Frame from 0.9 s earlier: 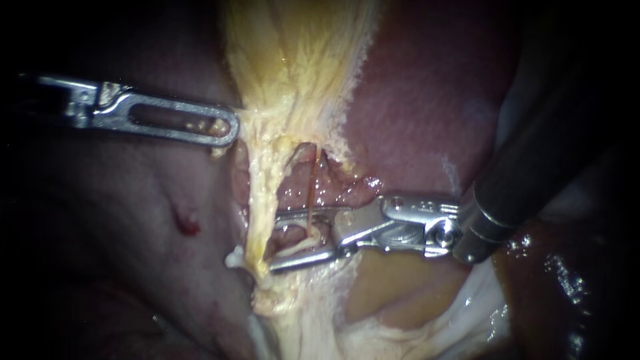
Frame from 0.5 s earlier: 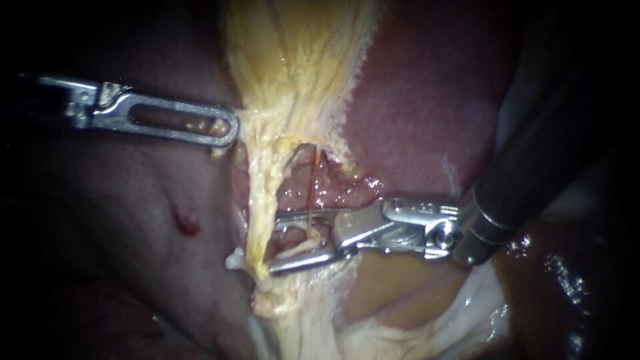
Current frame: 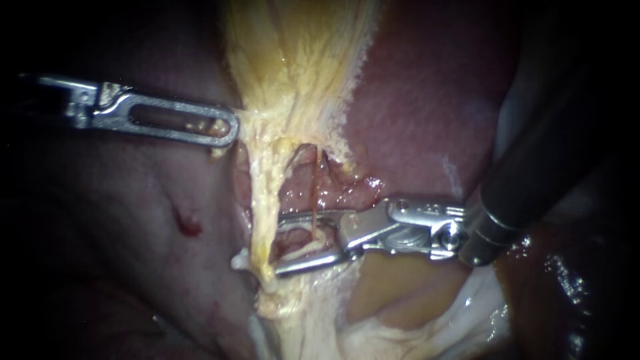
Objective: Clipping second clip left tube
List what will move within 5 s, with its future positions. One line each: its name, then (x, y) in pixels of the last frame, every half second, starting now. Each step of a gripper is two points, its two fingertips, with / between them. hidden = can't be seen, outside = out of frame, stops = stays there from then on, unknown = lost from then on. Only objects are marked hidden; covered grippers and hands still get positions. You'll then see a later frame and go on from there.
white V-shaped surgical clip: (296, 242) (322, 226) (341, 222) (356, 221) (348, 231) (336, 233) (335, 224) (329, 228) (323, 232) (310, 238) (286, 254)
white locked surgical clip: (254, 266) (277, 257) (282, 257) (286, 257) (286, 257) (286, 256) (285, 256) (285, 256) (285, 255) (285, 255) (280, 260)
pale yellow tissue tube: (265, 219) (279, 216) (282, 216) (284, 216) (284, 216) (284, 216) (284, 216) (284, 216) (284, 216) (283, 216) (279, 218)
right gripper: (267, 221)/(264, 273) (293, 205)/(297, 256) (312, 202)/(314, 254) (326, 201)/(326, 255) (317, 211)/(319, 265) (305, 212)/(305, 267) (306, 203)/(305, 256) (299, 207)/(300, 260) (293, 211)/(295, 264) (281, 217)/(285, 271) (258, 231)/(261, 288)

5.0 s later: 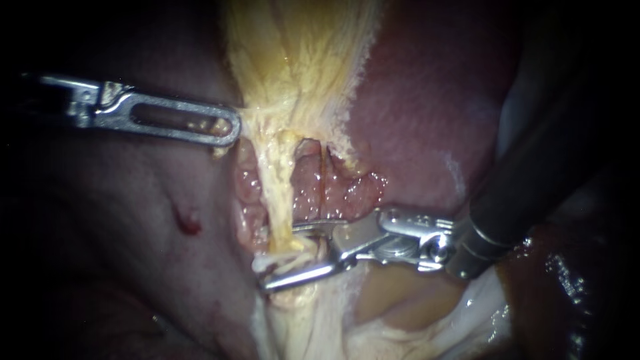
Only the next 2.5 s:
white V-shaped surgical clip: (286, 254) (278, 260) (274, 276) (271, 291) (268, 304) (265, 302)
white locked surgical clip: (280, 260) (274, 263) (272, 276) (270, 289) (269, 300) (271, 301)
pale yellow tissue tube: (279, 218) (275, 220) (273, 227) (271, 234) (269, 239) (272, 241)
right gripper: (258, 231)/(261, 288) (247, 238)/(253, 293) (241, 253)/(249, 309) (234, 269)/(244, 325) (228, 283)/(240, 335) (226, 291)/(233, 320)

